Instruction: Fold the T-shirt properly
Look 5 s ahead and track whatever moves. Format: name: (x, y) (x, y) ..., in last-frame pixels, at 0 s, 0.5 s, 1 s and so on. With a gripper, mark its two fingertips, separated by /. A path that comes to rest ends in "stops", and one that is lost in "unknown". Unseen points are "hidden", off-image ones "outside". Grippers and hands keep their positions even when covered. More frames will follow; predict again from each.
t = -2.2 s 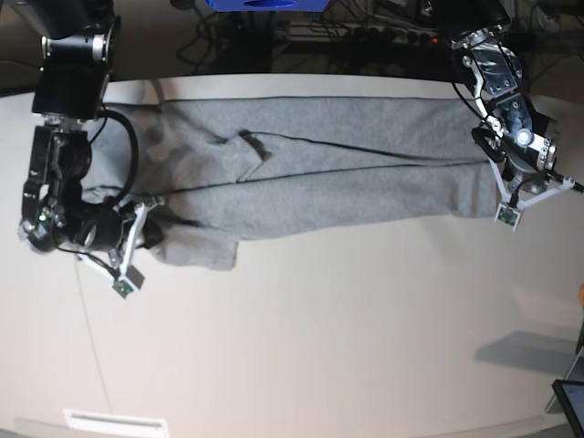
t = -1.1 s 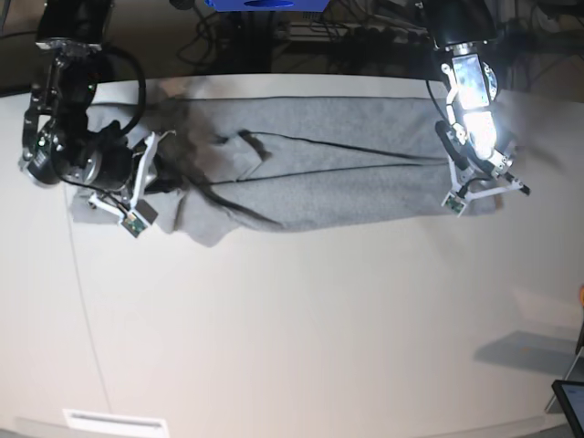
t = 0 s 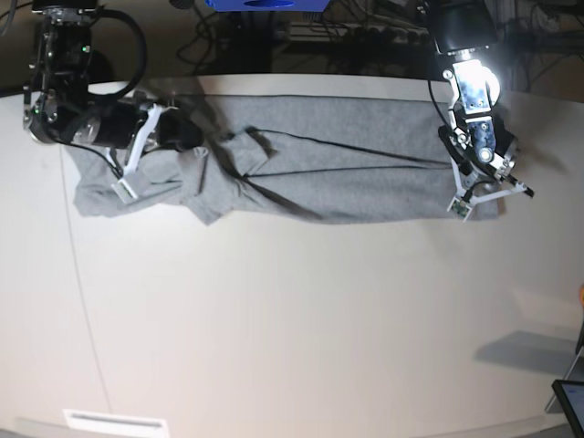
robot's right gripper: (196, 141)/(195, 142) (199, 140)/(185, 141) (198, 197)/(182, 199) (184, 217)/(167, 215) (199, 203)/(175, 210) (206, 201)/(173, 211) (205, 197)/(175, 206) (188, 196)/(185, 197) (190, 180)/(188, 181) (205, 169)/(202, 171) (251, 145)/(249, 146)

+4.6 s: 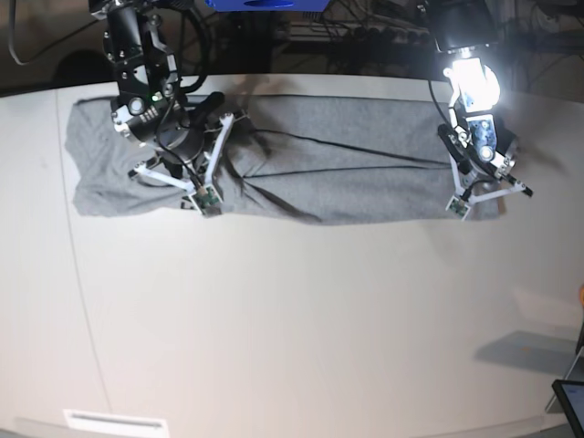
robot's right gripper: (208, 168)/(206, 169) (257, 142)/(255, 143) (265, 138)/(263, 139) (276, 132)/(274, 134) (237, 176)/(217, 190) (252, 163)/(233, 176) (188, 208)/(184, 210) (189, 179)/(189, 180) (213, 163)/(212, 163) (236, 148)/(236, 148) (237, 133)/(236, 133)

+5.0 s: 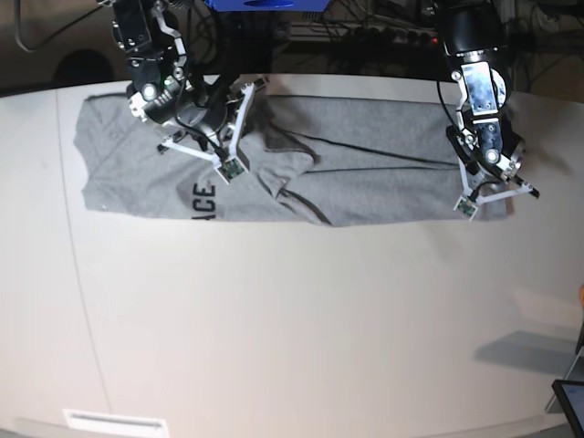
grey T-shirt: (287, 160) (287, 159) (287, 159) (286, 160) (284, 166) (282, 172) (279, 179) (276, 188) stops
robot's left gripper: (486, 165)/(486, 164) (486, 165)/(486, 164) (486, 164)/(486, 164) (487, 165)/(486, 165) (486, 165)/(486, 165) (486, 172)/(486, 172) (467, 195)/(467, 195) (465, 209)/(464, 209) (471, 235)/(471, 235) (530, 199)/(529, 199) (519, 169)/(519, 169)
robot's right gripper: (237, 133)/(236, 133) (236, 167)/(235, 168) (232, 147)/(232, 147) (173, 185)/(172, 186) (192, 171)/(156, 182) (195, 175)/(161, 185) (176, 186)/(142, 194) (174, 201)/(140, 209) (169, 214)/(133, 223) (196, 199)/(180, 205) (204, 199)/(199, 201)

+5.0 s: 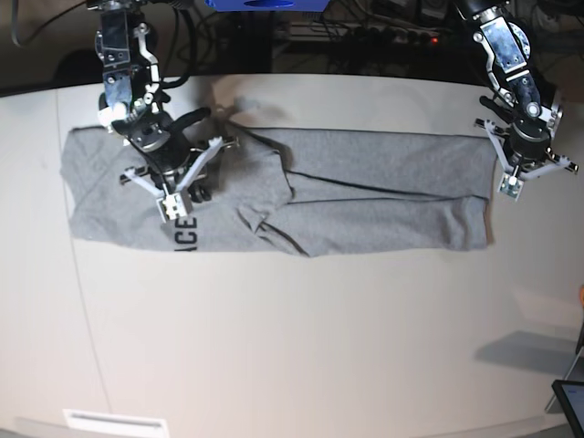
grey T-shirt: (276, 190) (276, 190) (276, 190) (276, 190) (276, 190) (276, 190) (275, 190) (275, 190) (275, 190) (272, 190) (257, 191)
robot's left gripper: (519, 169)/(519, 169) (520, 170)/(520, 170) (548, 185)/(525, 183) (529, 189)/(512, 188) (524, 187)/(507, 187) (523, 197)/(500, 202) (483, 208)/(460, 210) (456, 203)/(446, 204) (452, 201)/(450, 201) (442, 209)/(439, 208) (402, 218)/(399, 217)
robot's right gripper: (204, 199)/(199, 201) (205, 186)/(201, 187) stops

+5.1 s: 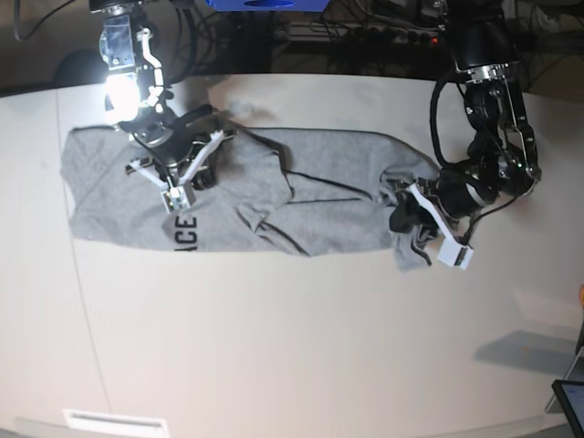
grey T-shirt: (253, 191) (235, 190) (225, 190) (220, 190) stops
robot's left gripper: (395, 220)/(392, 219) (359, 219)/(356, 218) (312, 219)/(309, 218) (298, 215)/(296, 214) (277, 221)/(264, 220) (290, 241)/(280, 240) (365, 235)/(365, 235) (359, 235)/(341, 235) (364, 211)/(346, 217) (341, 210)/(326, 216) (273, 182)/(257, 183)

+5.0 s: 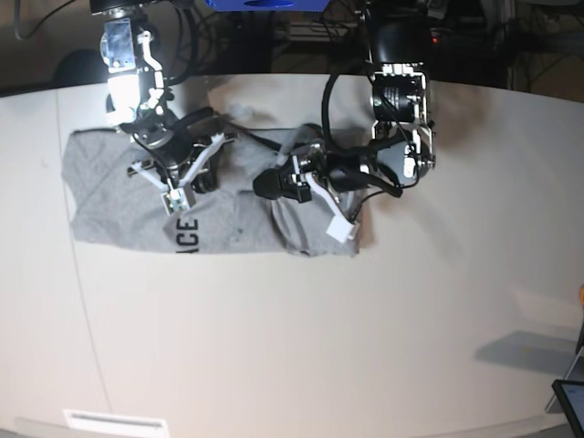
grey T-shirt: (217, 190) (219, 190) (219, 190) (219, 190) (219, 190) (219, 191) (220, 191) (221, 191) (238, 191) (259, 192) (275, 192)
robot's left gripper: (273, 182)/(257, 183) (301, 209)/(281, 208) (301, 212)/(282, 211) (318, 211)/(318, 211) (368, 225)/(345, 199) (382, 238)/(357, 217) (340, 236)/(318, 212) (335, 211)/(314, 189) (361, 210)/(342, 188) (392, 212)/(372, 190) (391, 244)/(368, 220)
robot's right gripper: (207, 184)/(203, 185) (207, 184)/(202, 185) (207, 184)/(202, 185) (207, 184)/(202, 185) (207, 185)/(202, 186) (207, 185)/(202, 186) (207, 185)/(202, 186) (207, 186)/(202, 188) (210, 196)/(190, 202) (233, 184)/(211, 193) (201, 199)/(178, 205)

